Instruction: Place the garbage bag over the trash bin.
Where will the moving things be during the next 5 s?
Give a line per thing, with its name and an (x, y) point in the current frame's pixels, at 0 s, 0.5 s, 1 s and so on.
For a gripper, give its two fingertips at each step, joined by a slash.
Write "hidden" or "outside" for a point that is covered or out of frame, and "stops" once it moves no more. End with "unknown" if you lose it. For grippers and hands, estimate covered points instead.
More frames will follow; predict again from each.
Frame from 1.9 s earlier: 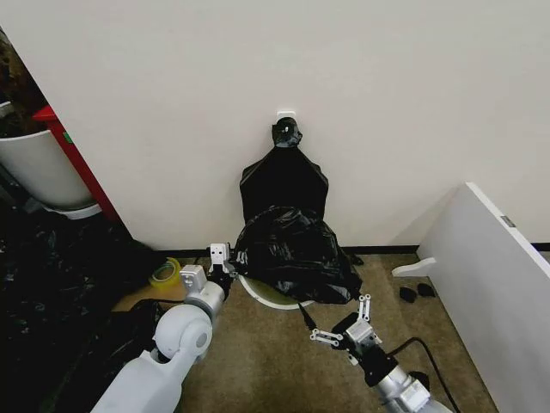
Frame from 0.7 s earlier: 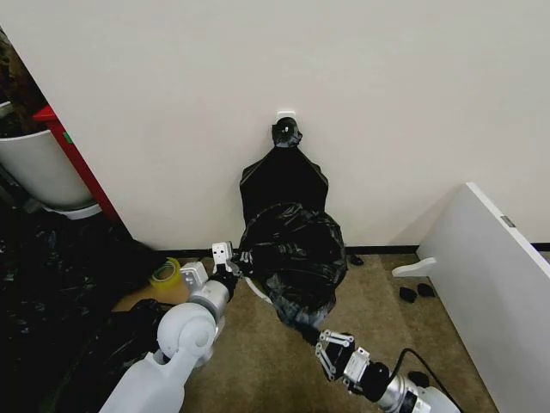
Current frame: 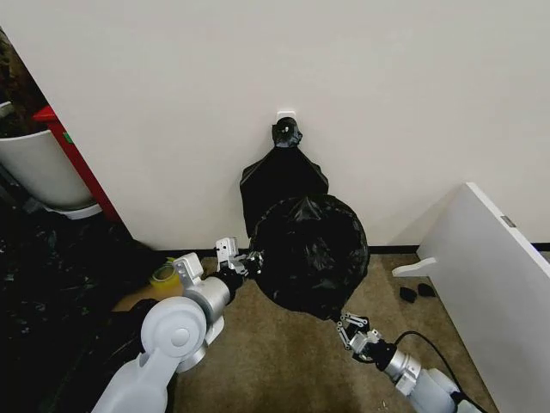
black garbage bag: (309, 255) (288, 247) (292, 250) (296, 253) (309, 265) (311, 279) (313, 284) (312, 283) (314, 287) (317, 292) (313, 289)
white trash bin: (308, 256) (288, 250) (291, 253) (295, 255) (306, 266) (306, 276) (307, 278) stops
robot's left gripper: (265, 248)/(265, 248) (247, 238)/(247, 238) (240, 242)/(240, 242) (249, 234)/(249, 234) (266, 244)/(267, 244) (268, 257)/(269, 257) (266, 260)/(267, 260) (267, 260)/(268, 261) (271, 265)/(271, 265) (271, 268)/(271, 268) (267, 262)/(268, 262)
robot's right gripper: (322, 305)/(322, 306) (338, 302)/(331, 312) (355, 245)/(338, 254) (313, 259)/(313, 259) (301, 253)/(301, 253) (312, 255)/(312, 255) (315, 263)/(315, 263) (304, 257)/(304, 257) (304, 248)/(303, 248) (313, 247)/(313, 247) (299, 270)/(299, 270)

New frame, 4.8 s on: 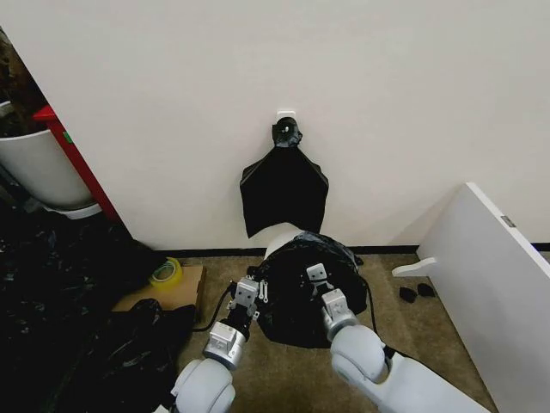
black garbage bag: (312, 290) (317, 287) (316, 284) (300, 273) (275, 269) (255, 267) (254, 266) (255, 263) stops
white trash bin: (308, 282) (314, 279) (315, 277) (300, 272) (276, 271) (258, 271) (257, 269) (259, 266) stops
robot's left gripper: (267, 264)/(267, 264) (272, 259)/(272, 259) (273, 259)/(274, 259) (255, 253)/(256, 253) (252, 279)/(252, 279) (217, 276)/(217, 276) (214, 273)/(214, 273) (220, 272)/(220, 271) stops
robot's right gripper: (302, 258)/(302, 258) (303, 281)/(303, 281) (308, 258)/(308, 258) (281, 260)/(277, 264) (310, 246)/(284, 261) (337, 265)/(300, 279) (335, 264)/(300, 278) (337, 267)/(305, 280) (354, 260)/(319, 271) (335, 266)/(301, 281) (341, 267)/(308, 279)

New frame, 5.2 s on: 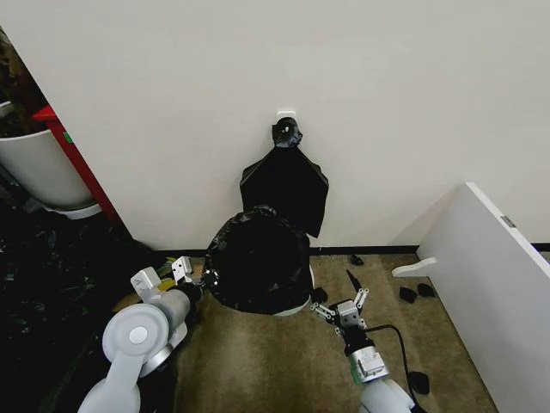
black garbage bag: (258, 262) (254, 258) (266, 268) (263, 289) (267, 292) (269, 293) (272, 290) (273, 286) (275, 290) (274, 290) (268, 281)
white trash bin: (261, 265) (259, 262) (267, 269) (266, 281) (270, 282) (272, 282) (274, 281) (275, 281) (277, 283) (277, 284) (270, 279)
robot's left gripper: (220, 269)/(221, 269) (218, 266)/(218, 266) (224, 254)/(224, 254) (232, 254)/(233, 254) (237, 254)/(237, 255) (239, 253)/(240, 253) (242, 251)/(243, 251) (239, 247)/(240, 247) (242, 249)/(242, 249) (246, 252)/(247, 252) (236, 249)/(236, 250)
robot's right gripper: (344, 273)/(311, 284) (336, 278)/(304, 296) (406, 232)/(367, 240) (365, 230)/(331, 252) (337, 248)/(308, 277) (344, 250)/(317, 277) (351, 241)/(325, 267) (364, 223)/(333, 248) (351, 232)/(322, 259) (358, 230)/(330, 253) (374, 214)/(339, 234)

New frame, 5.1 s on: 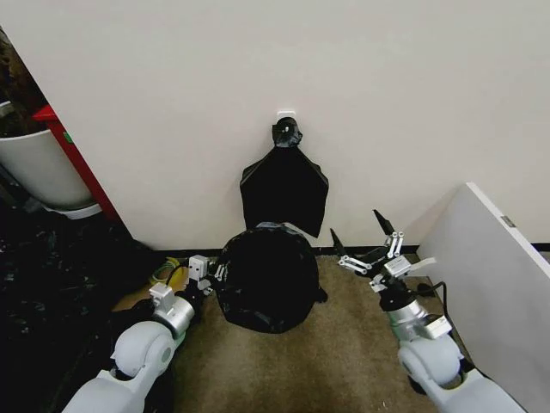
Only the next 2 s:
black garbage bag: (267, 279) (271, 298) (273, 314) stops
white trash bin: (269, 278) (271, 299) (272, 316) (272, 321) (272, 321)
robot's left gripper: (232, 253)/(232, 253) (231, 287)/(231, 287) (232, 303)/(238, 301) (210, 291)/(236, 285) (176, 230)/(212, 224)
robot's right gripper: (373, 212)/(336, 231) (357, 223)/(320, 245) (354, 229)/(318, 251) (356, 230)/(319, 252) (418, 219)/(377, 217)

